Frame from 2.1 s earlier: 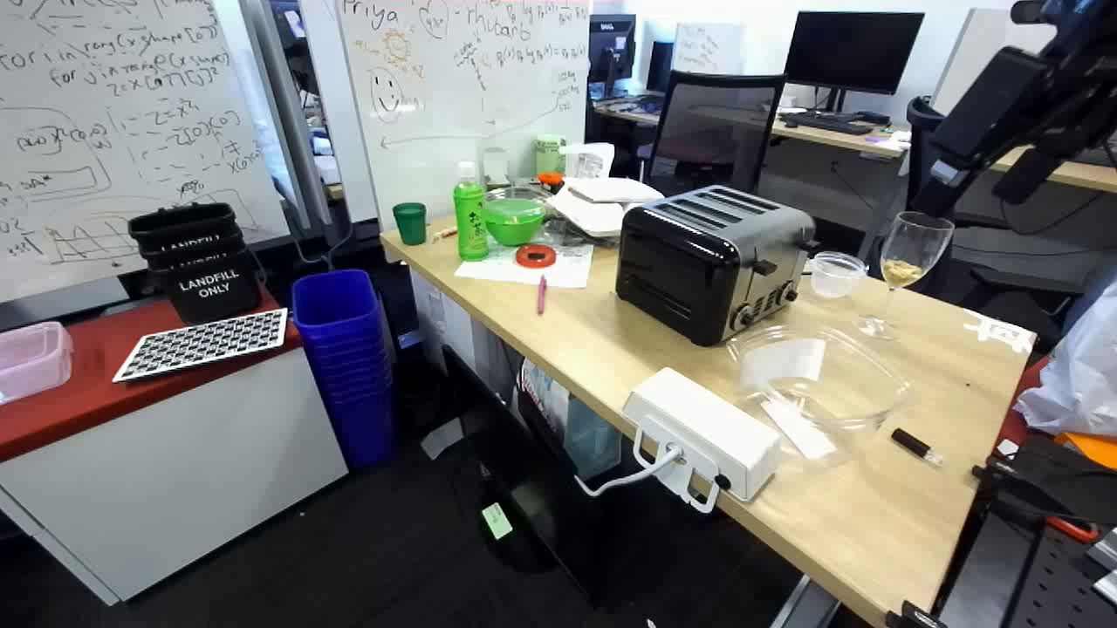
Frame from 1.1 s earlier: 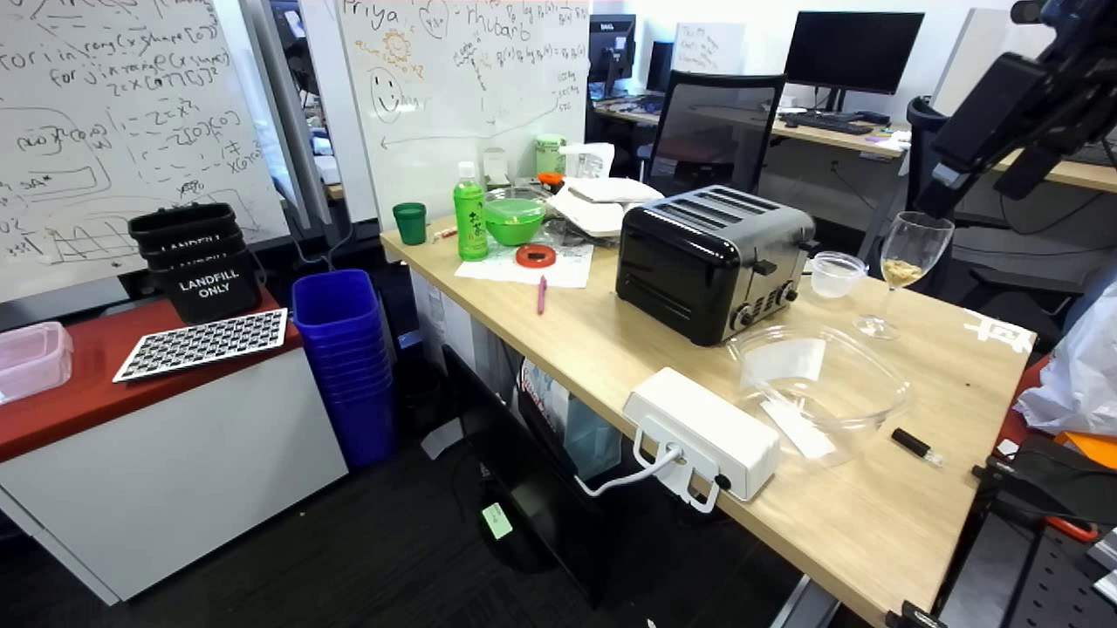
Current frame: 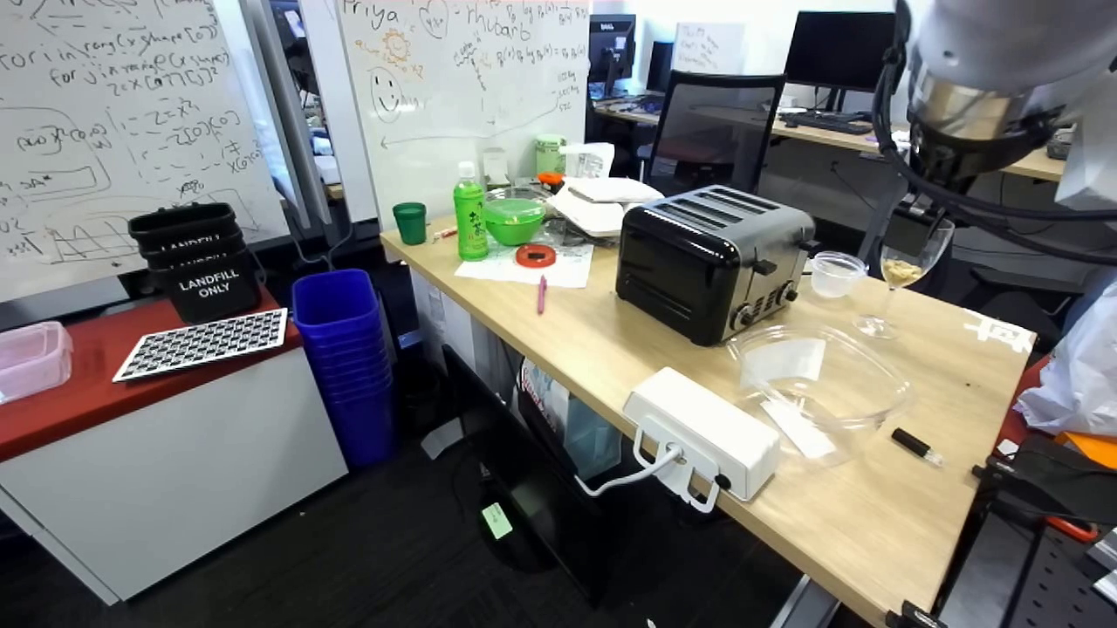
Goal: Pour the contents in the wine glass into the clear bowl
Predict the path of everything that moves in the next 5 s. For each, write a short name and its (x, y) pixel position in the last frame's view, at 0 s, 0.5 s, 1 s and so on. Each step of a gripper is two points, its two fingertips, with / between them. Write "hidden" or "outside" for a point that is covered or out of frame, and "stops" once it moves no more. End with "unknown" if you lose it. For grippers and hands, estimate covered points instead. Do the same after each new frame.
gripper: (965, 161)/(911, 238) (988, 143)/(932, 226) (969, 113)/(936, 203) (893, 164)/(891, 238) (900, 210)/(899, 280) (898, 210)/(898, 280) (869, 216)/(888, 275) (853, 230)/(891, 276) (855, 251)/(902, 288) (856, 260)/(906, 293) (852, 272)/(901, 304)

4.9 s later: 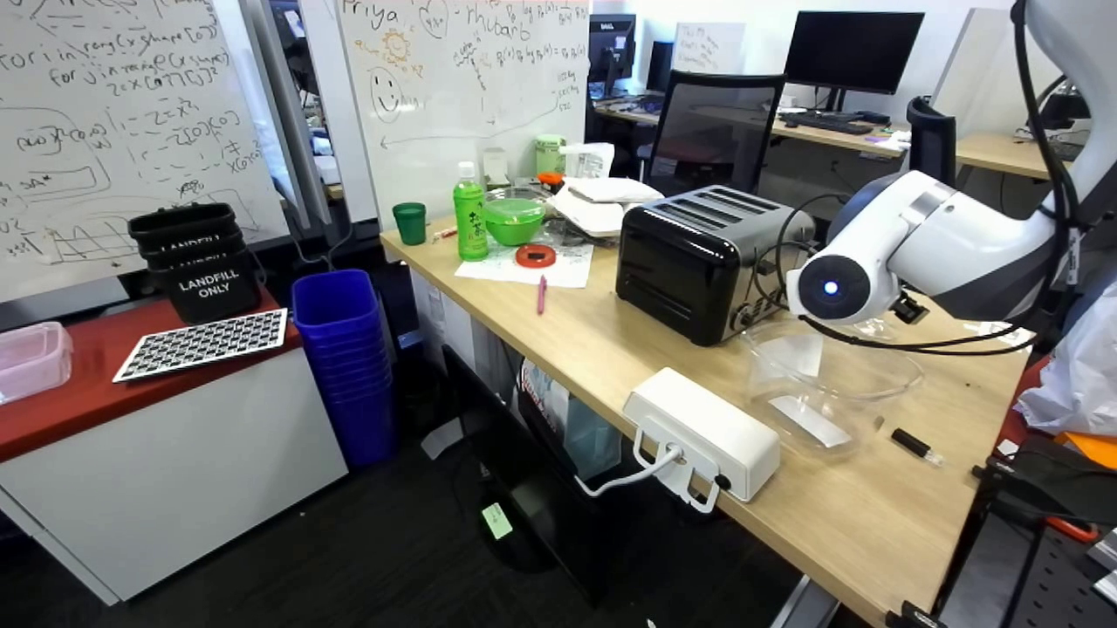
large clear plastic bowl with white labels: (833, 384) (833, 385) (833, 386) (827, 379) (819, 369) (815, 372) (814, 379) stops
gripper: (852, 271)/(902, 303) (864, 270)/(912, 304) (875, 265)/(924, 301) (858, 254)/(902, 289) (862, 266)/(907, 300) (865, 269)/(909, 302) (870, 276)/(913, 310) (874, 276)/(914, 311) (887, 278)/(917, 304) (900, 287)/(911, 297) (898, 286)/(922, 311)

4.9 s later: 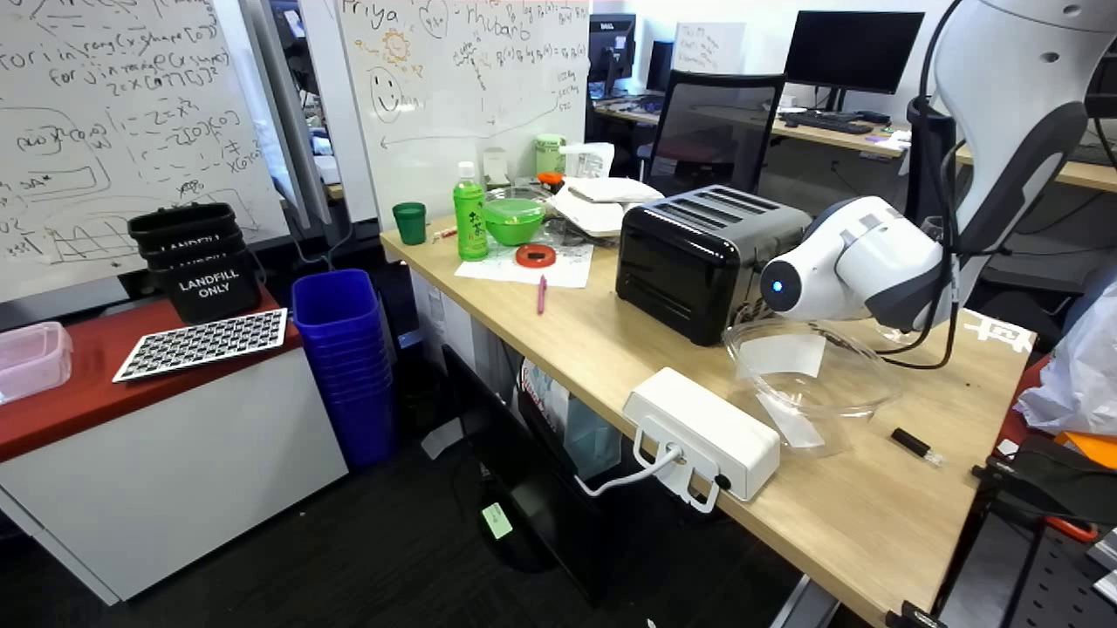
large clear plastic bowl with white labels: (812, 384) (812, 384) (812, 384) (812, 377) (812, 375) (808, 370) (799, 359) (795, 352) (800, 351) (817, 345) (825, 342)
gripper: (898, 286)/(920, 309) (888, 276)/(924, 314) (874, 261)/(916, 294) (872, 265)/(917, 295) (872, 265)/(917, 295) (873, 266)/(919, 296) (896, 276)/(947, 302) (871, 281)/(924, 300) (876, 285)/(933, 300) (878, 288)/(921, 298) (891, 292)/(904, 295)

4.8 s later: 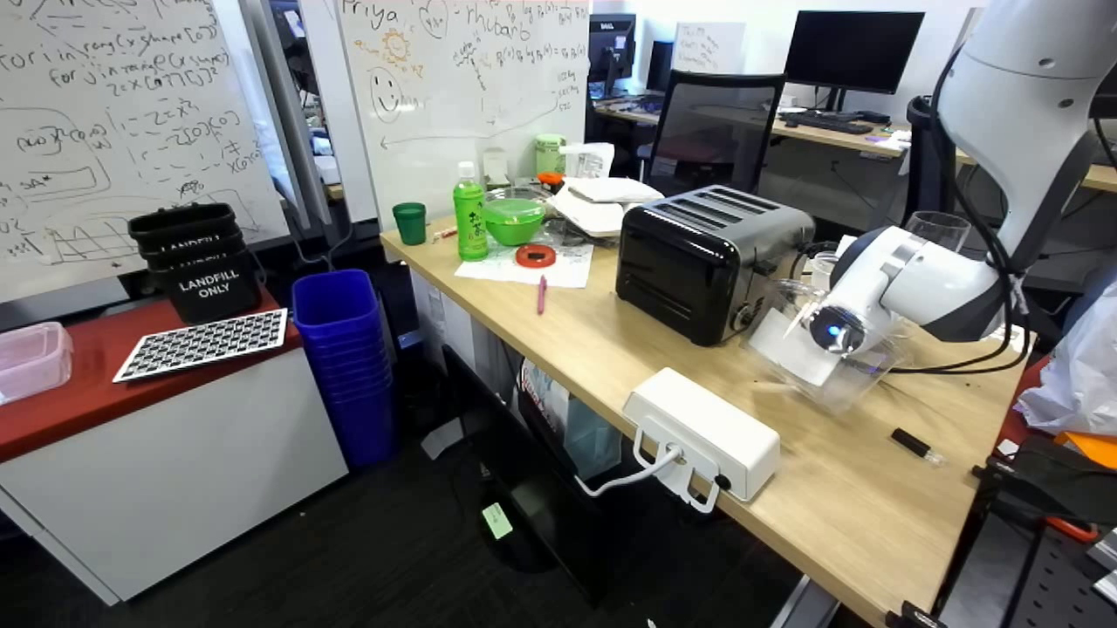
wine glass with yellowish contents: (916, 274) (906, 269) (908, 269) (917, 269) (932, 261) (948, 254) (963, 246) (979, 239) (970, 234) (955, 228) (941, 222)
large clear plastic bowl with white labels: (826, 342) (824, 342) (824, 342) (825, 342) (806, 347) (784, 352) (763, 358) stops
gripper: (885, 291)/(910, 297) (893, 291)/(901, 293) (894, 291)/(902, 293) (902, 291)/(910, 293) (913, 287)/(921, 290) (922, 276)/(930, 279) (933, 269)/(941, 273) (941, 266)/(950, 270) (926, 267)/(935, 271) (912, 255)/(921, 258) (897, 257)/(905, 260)

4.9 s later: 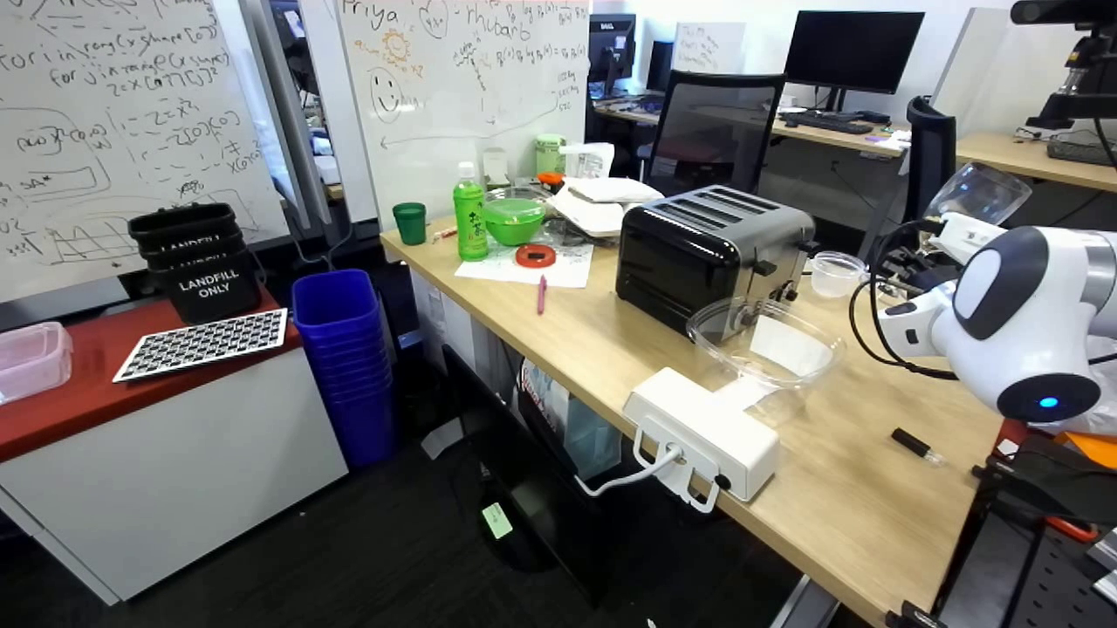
gripper: (897, 257)/(905, 260) (896, 257)/(904, 260) (859, 249)/(868, 250) (872, 256)/(880, 255) (924, 234)/(931, 232) (921, 235)/(928, 233) (921, 235)/(928, 233) (914, 241)/(920, 238) (898, 261)/(902, 256) (882, 262)/(887, 255) (873, 268)/(878, 261)

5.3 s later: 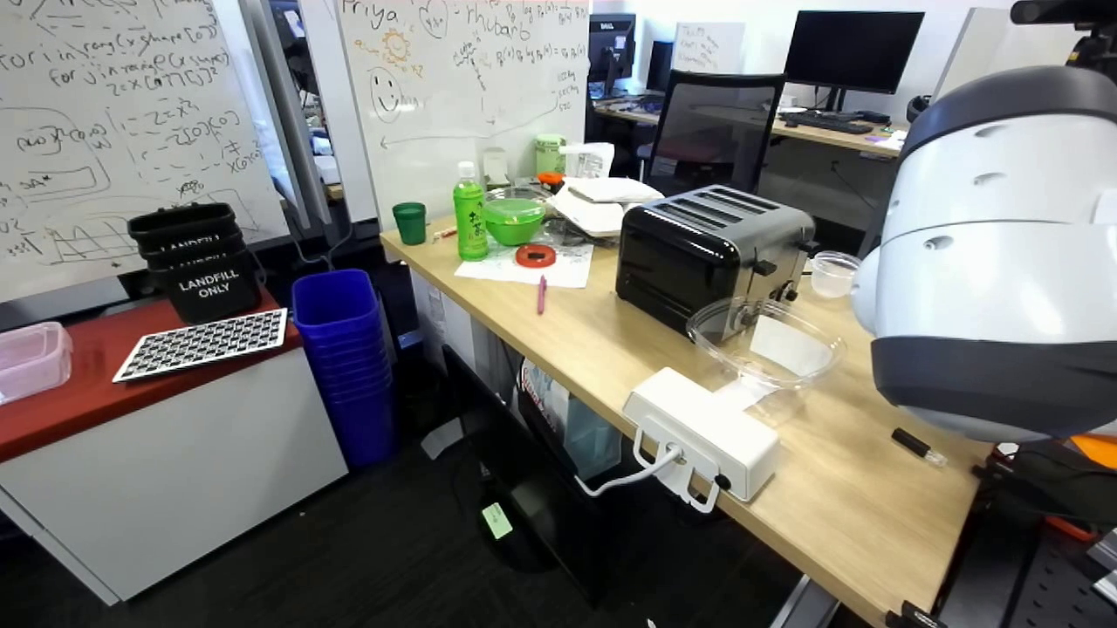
gripper: (883, 261)/(888, 253) (885, 260)/(890, 252) (886, 259)/(892, 251) (886, 259)/(892, 251) (886, 259)/(892, 251) (886, 259)/(892, 251) (886, 259)/(892, 251) (886, 259)/(892, 251) (880, 268)/(885, 261) (849, 283)/(854, 275) (851, 286)/(855, 278)

